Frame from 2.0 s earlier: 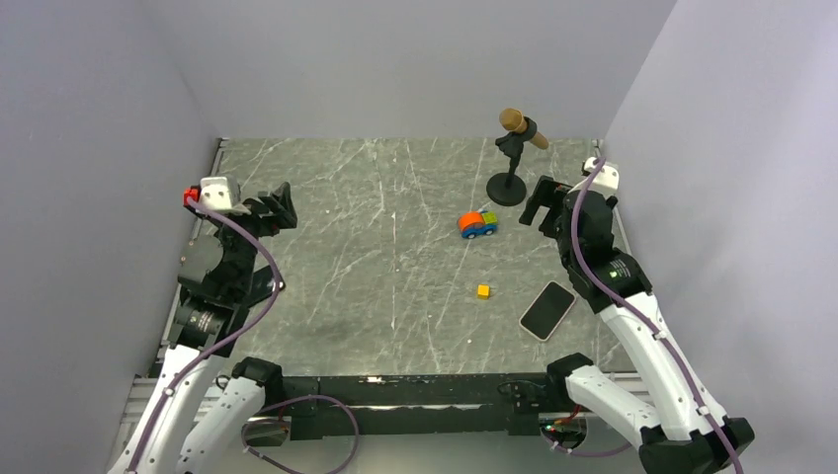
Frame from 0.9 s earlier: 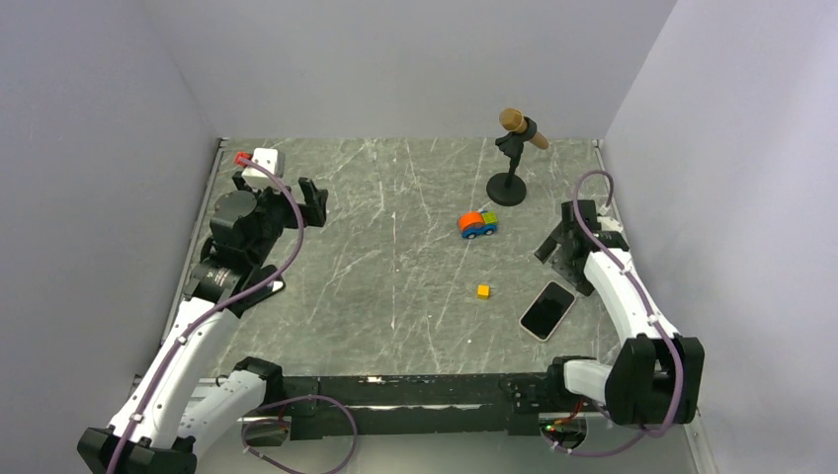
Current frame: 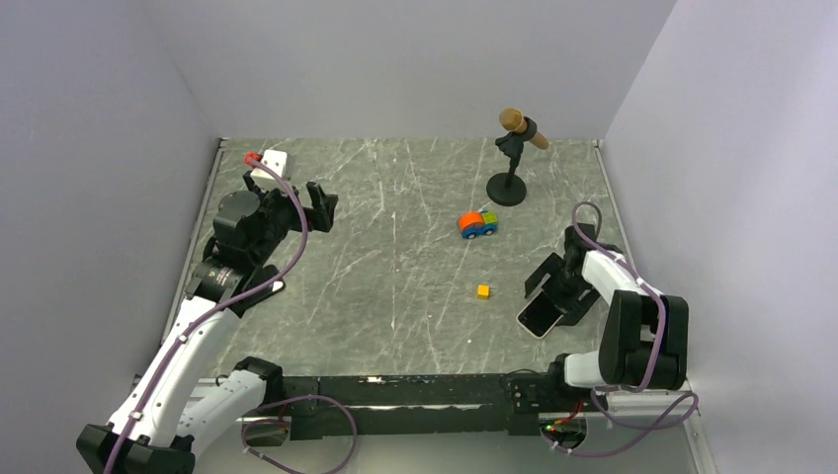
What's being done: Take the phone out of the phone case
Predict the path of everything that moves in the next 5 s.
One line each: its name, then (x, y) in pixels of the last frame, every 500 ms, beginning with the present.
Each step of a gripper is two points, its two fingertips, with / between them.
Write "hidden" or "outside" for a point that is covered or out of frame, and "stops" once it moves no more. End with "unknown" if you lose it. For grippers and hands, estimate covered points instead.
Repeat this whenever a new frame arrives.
black smartphone: (545, 309) (536, 303) (499, 285) (439, 261) (407, 259) (402, 255) (404, 245) (411, 245) (409, 248) (398, 239) (392, 235)
beige phone case: (545, 309) (536, 303) (499, 285) (439, 261) (407, 259) (402, 255) (404, 245) (411, 245) (409, 248) (398, 239) (392, 235)
robot's left gripper: (295, 188)/(335, 195) (295, 188)/(336, 196) (324, 201)/(359, 207) (373, 224)/(393, 223) (380, 232)/(395, 228) (396, 243)/(401, 242) (399, 234)/(401, 234) (409, 233)/(410, 234) (411, 238)/(412, 240) (409, 232)/(409, 233) (399, 221)/(399, 223)
robot's right gripper: (528, 297)/(556, 323) (528, 303)/(548, 319) (501, 282)/(528, 291) (410, 269)/(437, 260) (393, 268)/(420, 258) (387, 264)/(414, 254) (390, 270)/(424, 255) (412, 258)/(431, 250) (416, 264)/(417, 264) (407, 259)/(411, 255) (409, 273)/(411, 268)

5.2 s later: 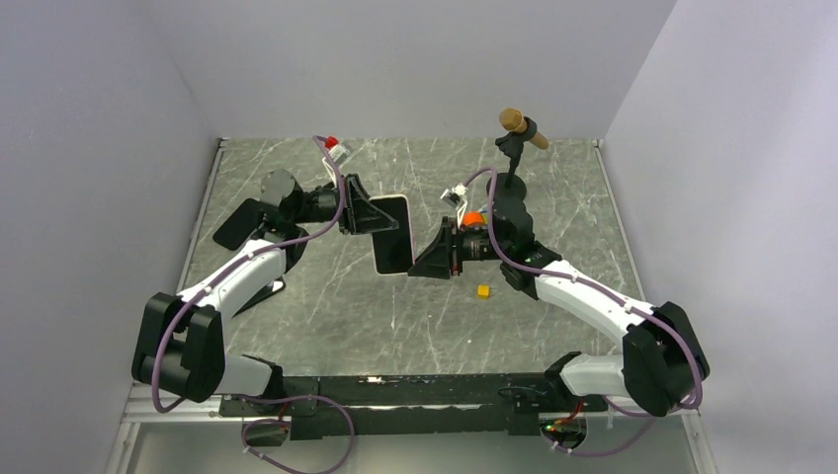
black smartphone: (392, 234) (379, 255) (382, 244) (370, 230) (367, 226) (356, 229) (354, 232) (354, 236) (354, 239) stops
beige phone case: (392, 234) (379, 255) (382, 244) (370, 230) (367, 226) (356, 229) (354, 232) (354, 236) (354, 239) stops
robot's left gripper: (399, 222)/(399, 223) (399, 242)/(398, 242) (399, 227)/(398, 228) (377, 206)/(378, 207) (371, 194)/(370, 194) (358, 203)/(357, 204) (360, 207)/(360, 208) (359, 211)/(360, 212) (360, 213)/(360, 214) stops
robot's right gripper: (408, 271)/(409, 267) (387, 299)/(387, 298) (395, 277)/(396, 276) (391, 286)/(407, 272) (382, 270)/(395, 256) (385, 267)/(388, 265) stops

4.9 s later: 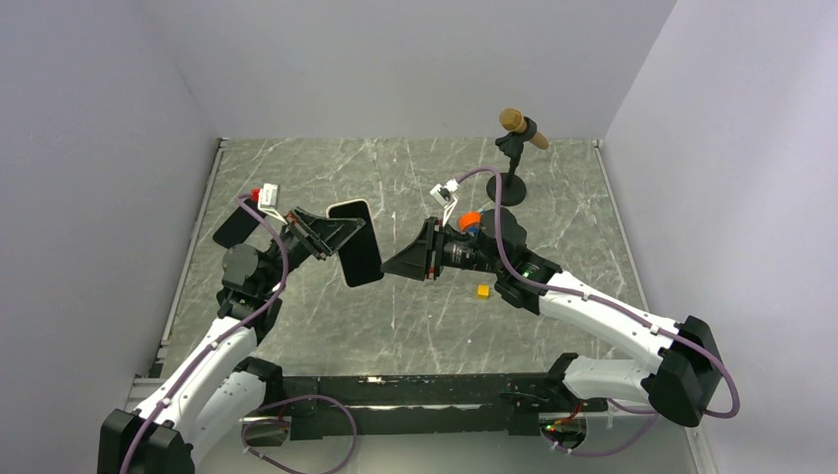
black smartphone: (355, 244) (355, 241) (356, 238) (357, 239) (364, 246) (379, 244) (393, 237) (393, 237) (398, 234) (427, 237) (464, 240)
beige phone case: (355, 244) (355, 241) (356, 238) (357, 239) (364, 246) (379, 244) (393, 237) (393, 237) (388, 235) (380, 242) (380, 224)
robot's left gripper: (362, 218)/(362, 218) (362, 213)/(362, 214) (362, 213)/(362, 214) (364, 213)/(364, 214) (374, 225)/(374, 225) (386, 230)/(386, 232) (380, 261)/(374, 280) (379, 270)/(376, 281) (382, 261)/(382, 261) (365, 263)/(365, 263) (370, 239)/(371, 239)
robot's right gripper: (381, 266)/(385, 264) (382, 267)/(385, 264) (382, 270)/(385, 268) (379, 271)/(382, 269) (376, 273)/(377, 272) (380, 264)/(380, 264) (400, 256)/(399, 256) (398, 264)/(397, 264) (391, 259)/(391, 260) (417, 265)/(417, 265) (466, 257)/(467, 258)

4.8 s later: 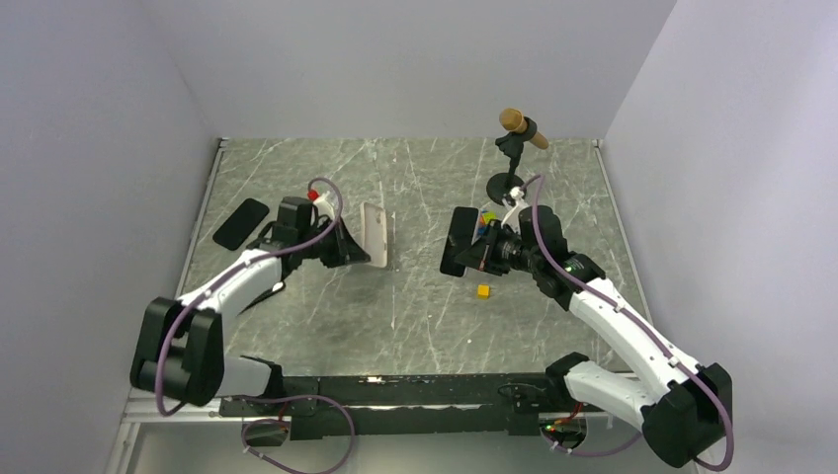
black smartphone: (458, 241) (475, 238) (497, 233) (562, 250) (574, 230) stops
beige phone case: (375, 234) (393, 201) stops
robot's left gripper: (367, 258)/(368, 258) (386, 217)/(387, 217) (353, 218)/(381, 205) (367, 195)/(398, 194) (366, 196)/(396, 195) (361, 193)/(389, 190) (361, 193)/(389, 190) (354, 201)/(384, 195) (270, 286)/(288, 254) (259, 307)/(258, 268) (266, 299)/(253, 265)
robot's right gripper: (458, 259)/(459, 259) (474, 254)/(475, 255) (492, 248)/(493, 249) (555, 257)/(556, 258) (564, 228)/(564, 230) (563, 220)/(563, 222) (562, 213)/(563, 245) (485, 237)/(513, 251) (470, 251)/(501, 256) (468, 251)/(499, 255) (474, 246)/(505, 250)

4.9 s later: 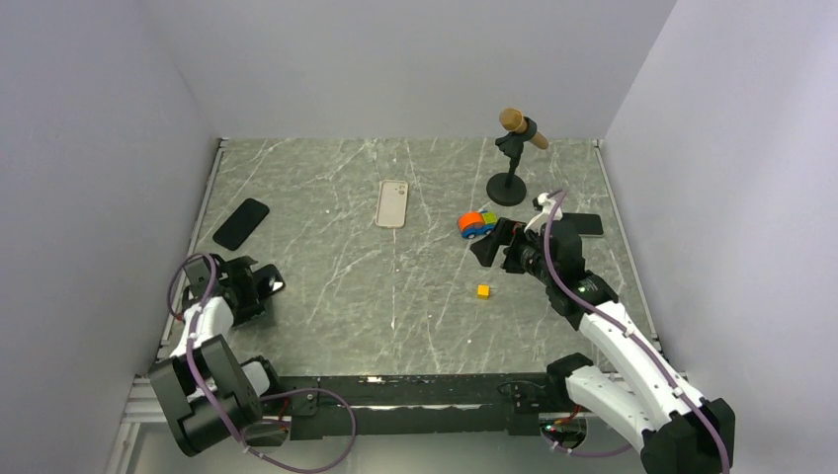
phone in black case: (255, 288) (249, 283) (247, 282) (245, 280) (245, 280) (245, 280) (247, 280) (269, 267) (345, 223) (383, 207) (385, 214)
robot's left gripper: (267, 300)/(254, 265) (252, 298)/(243, 265) (251, 296)/(245, 272) (250, 292)/(250, 292) (243, 299)/(243, 266) (246, 297)/(242, 266) (248, 295)/(243, 269) (261, 285)/(267, 257) (323, 251)/(345, 231) (376, 224)/(402, 218) (374, 224)/(400, 218)
robot's right gripper: (473, 246)/(504, 249) (476, 247)/(507, 251) (479, 245)/(511, 249) (481, 244)/(513, 248) (479, 245)/(510, 249) (478, 243)/(510, 246) (479, 240)/(510, 243) (478, 241)/(510, 244) (467, 247)/(498, 252) (405, 264)/(431, 264) (395, 242)/(412, 242)

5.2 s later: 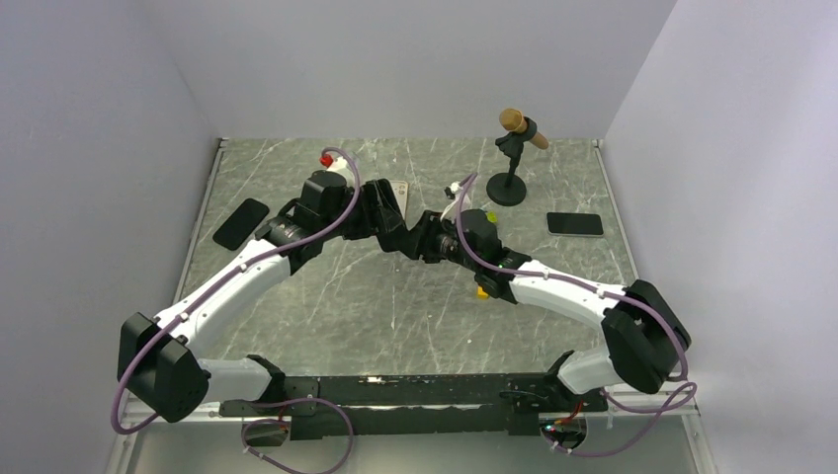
phone in black case: (386, 216) (414, 220) (429, 210) (415, 212) (394, 227) (394, 234) (395, 236) (398, 246) (400, 256) (402, 263) (402, 268)
robot's left gripper: (374, 224)/(400, 219) (365, 204)/(397, 208) (393, 204)/(406, 209) (406, 204)/(409, 213) (404, 207)/(404, 209) (407, 216)/(406, 217) (409, 217)/(408, 218) (421, 229)/(420, 230) (424, 236)/(422, 238) (429, 242)/(427, 243) (433, 247)/(430, 247)
robot's right gripper: (394, 241)/(405, 242) (425, 251)/(426, 252) (436, 241)/(436, 241) (416, 248)/(416, 247) (401, 255)/(406, 248) (413, 269)/(419, 260) (411, 276)/(412, 273) (412, 287)/(412, 285) (407, 295)/(406, 293) (409, 300)/(409, 298) (407, 303)/(407, 300)

